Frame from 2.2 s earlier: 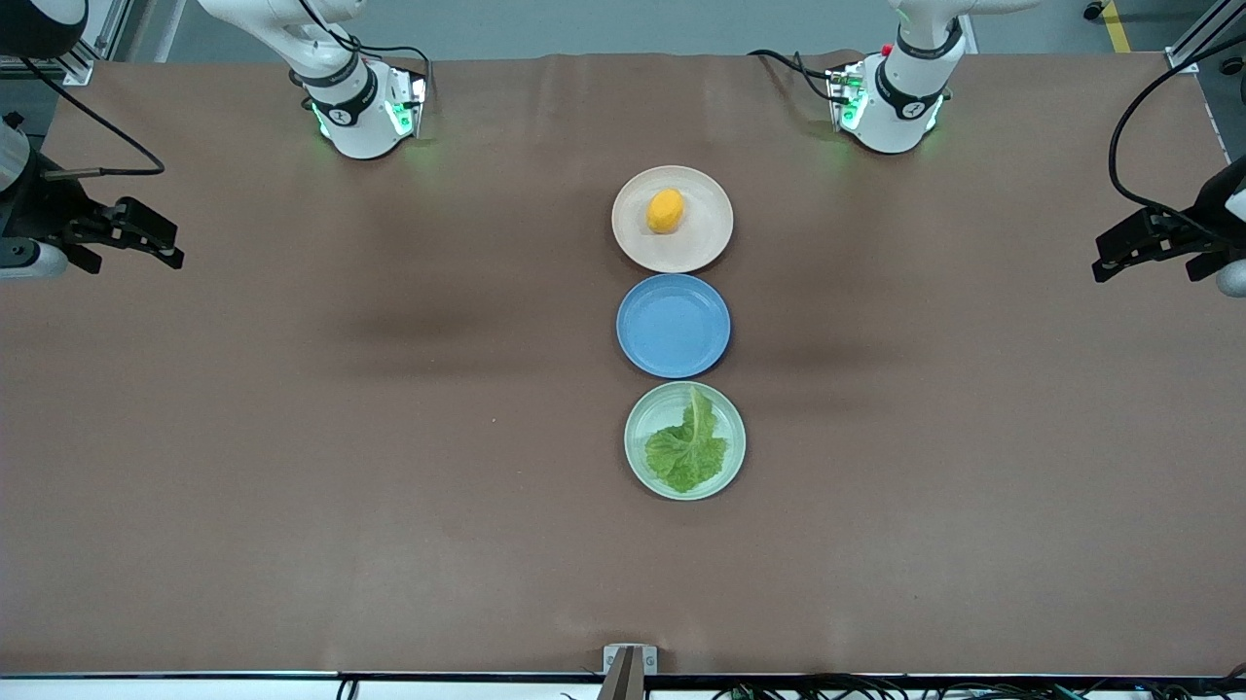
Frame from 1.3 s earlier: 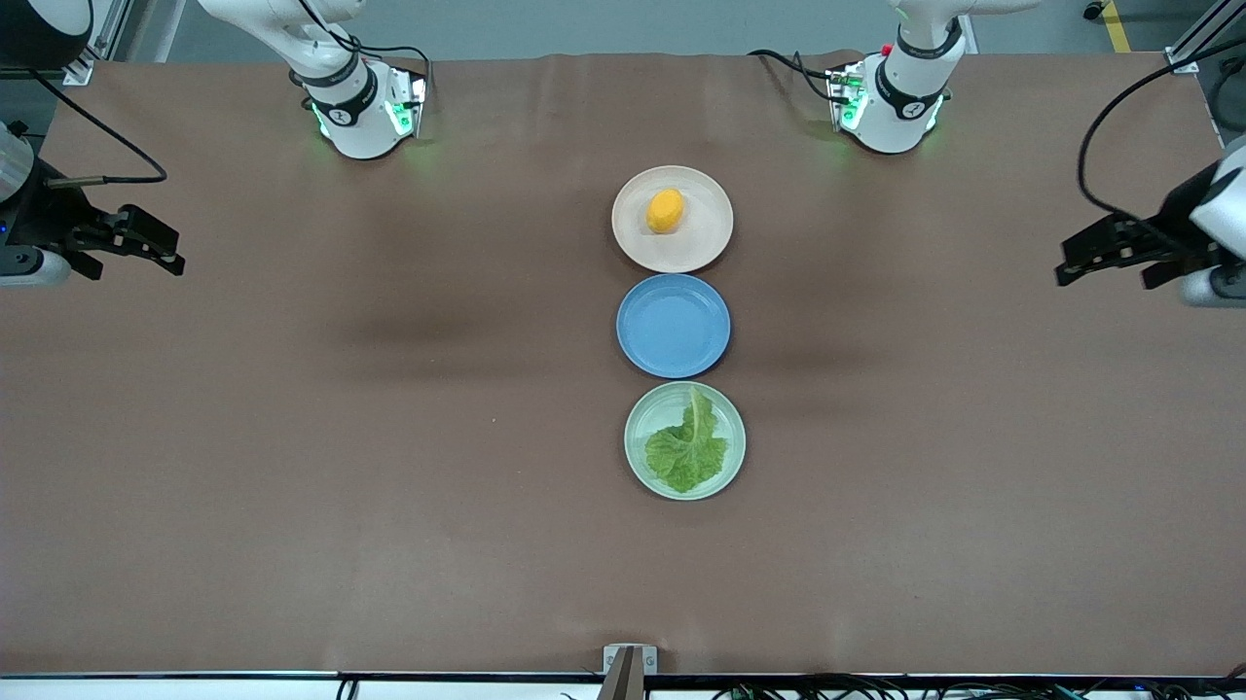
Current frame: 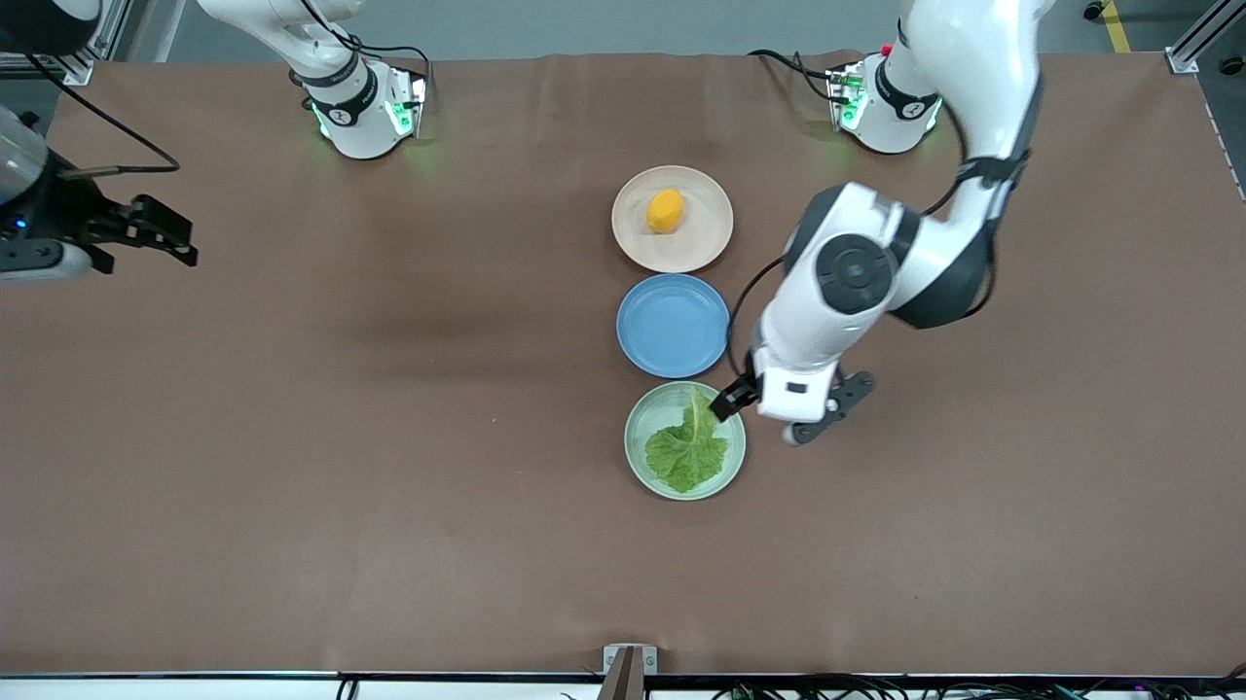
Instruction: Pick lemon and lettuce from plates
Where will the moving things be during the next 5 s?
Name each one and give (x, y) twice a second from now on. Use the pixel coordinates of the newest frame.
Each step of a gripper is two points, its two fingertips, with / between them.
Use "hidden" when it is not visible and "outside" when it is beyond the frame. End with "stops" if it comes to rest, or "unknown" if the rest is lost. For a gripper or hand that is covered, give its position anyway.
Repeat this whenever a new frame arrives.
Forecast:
yellow lemon: (666, 210) (666, 210) (666, 210) (665, 212) (664, 213) (662, 214) (662, 215) (654, 224) (571, 272) (438, 330) (327, 368)
robot's left gripper: (721, 414)/(767, 378) (667, 445)/(696, 402) (668, 450)/(692, 408) (666, 452)/(683, 421) (667, 456)/(683, 425) (666, 459)/(682, 428) (669, 451)/(675, 438) (670, 445)/(672, 443) (667, 438)/(668, 435) (668, 434)/(669, 431) (677, 422)/(679, 418)
robot's right gripper: (117, 268)/(194, 260) (215, 275)/(286, 271) (384, 225)/(446, 245) (565, 195)/(616, 216) (632, 202)/(674, 224) (645, 199)/(686, 219) (646, 206)/(685, 224) (647, 214)/(674, 227) (574, 260)/(607, 273) (413, 339)/(450, 344) (311, 366)/(346, 364)

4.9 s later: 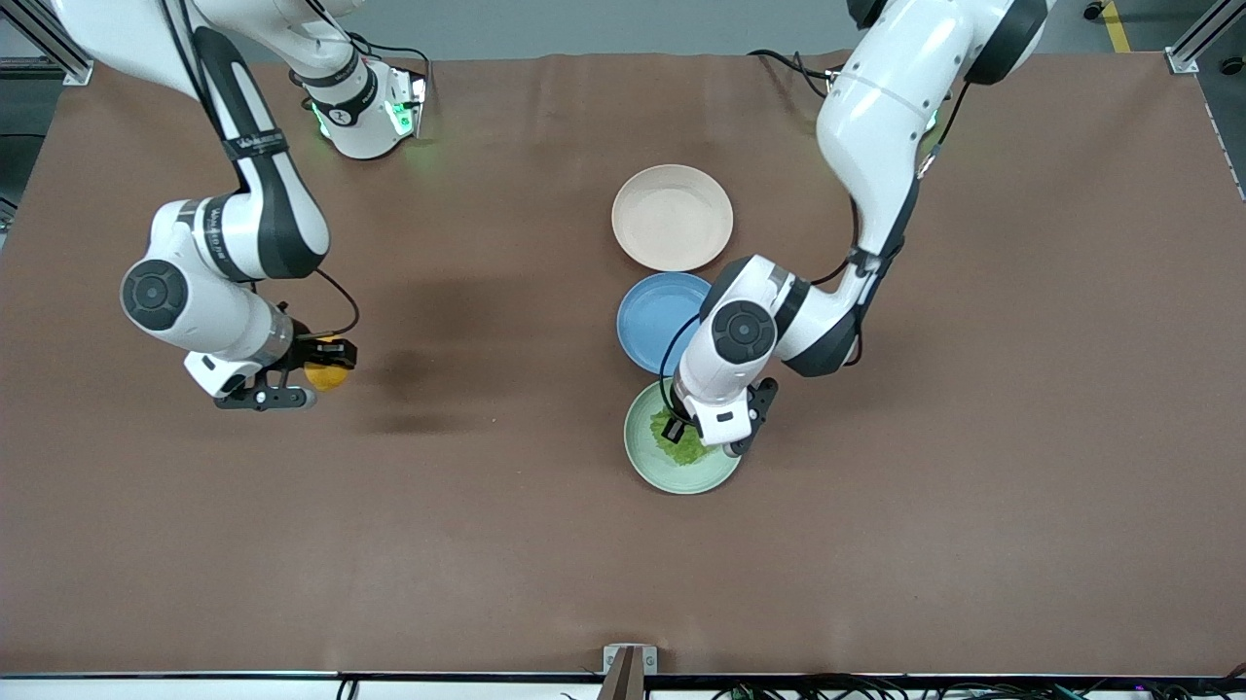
yellow lemon: (327, 367) (327, 373) (332, 368) (337, 362) (343, 358) (346, 357) (352, 356) stops
green lettuce leaf: (683, 432) (786, 409) (835, 395) (876, 382) stops
robot's left gripper: (675, 422)/(676, 419) (771, 402)/(773, 399) (868, 362)/(871, 360) (887, 365)/(891, 363) (880, 362)/(883, 361) (873, 364)/(876, 364) (869, 382)/(899, 373) (907, 355)/(964, 347) (1005, 297)/(1072, 296) (1067, 267)/(1147, 267) (1083, 279)/(1167, 279)
robot's right gripper: (315, 364)/(351, 363) (314, 372)/(348, 368) (317, 372)/(350, 368) (323, 362)/(355, 359) (328, 360)/(360, 357) (331, 360)/(363, 356) (340, 360)/(372, 355) (338, 359)/(376, 353) (305, 364)/(356, 357) (248, 359)/(304, 353) (175, 335)/(241, 331)

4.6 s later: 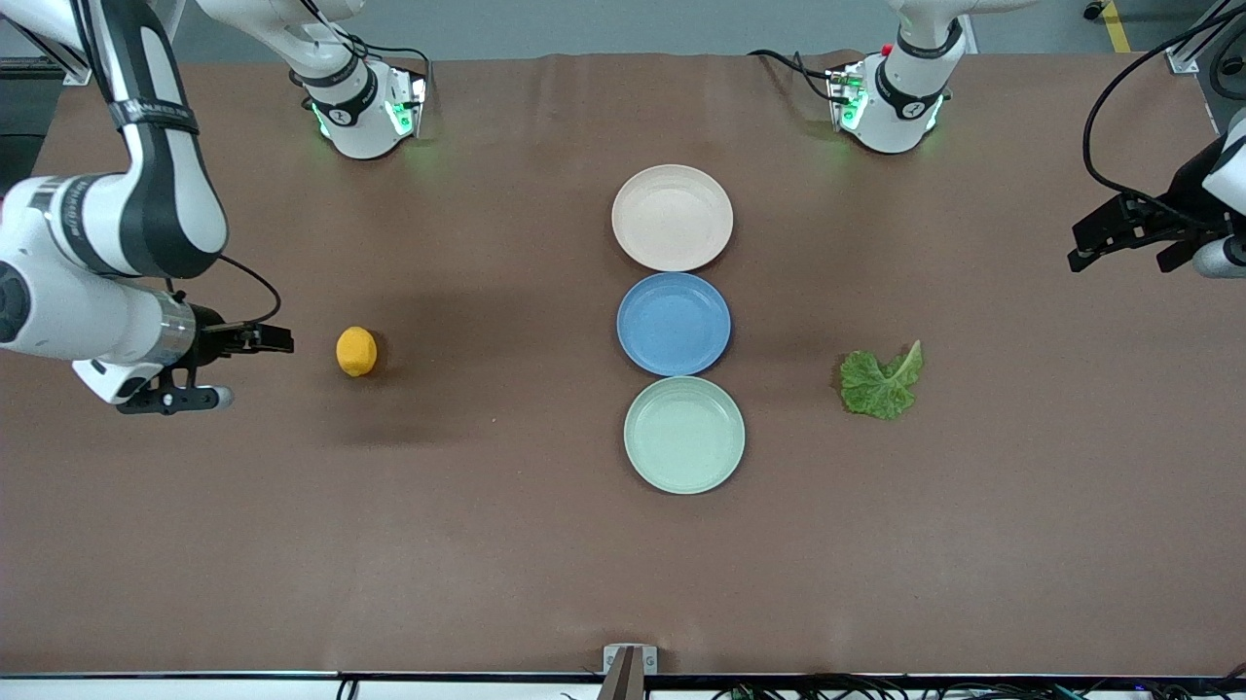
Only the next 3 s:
robot's left gripper: (1074, 266)/(1156, 266) (1089, 283)/(1173, 283) (1097, 282)/(1183, 281) stops
robot's right gripper: (233, 351)/(290, 347) (153, 336)/(223, 333) (121, 334)/(196, 330) (115, 318)/(190, 316) (94, 285)/(170, 284) (87, 266)/(163, 265) (81, 255)/(159, 254)

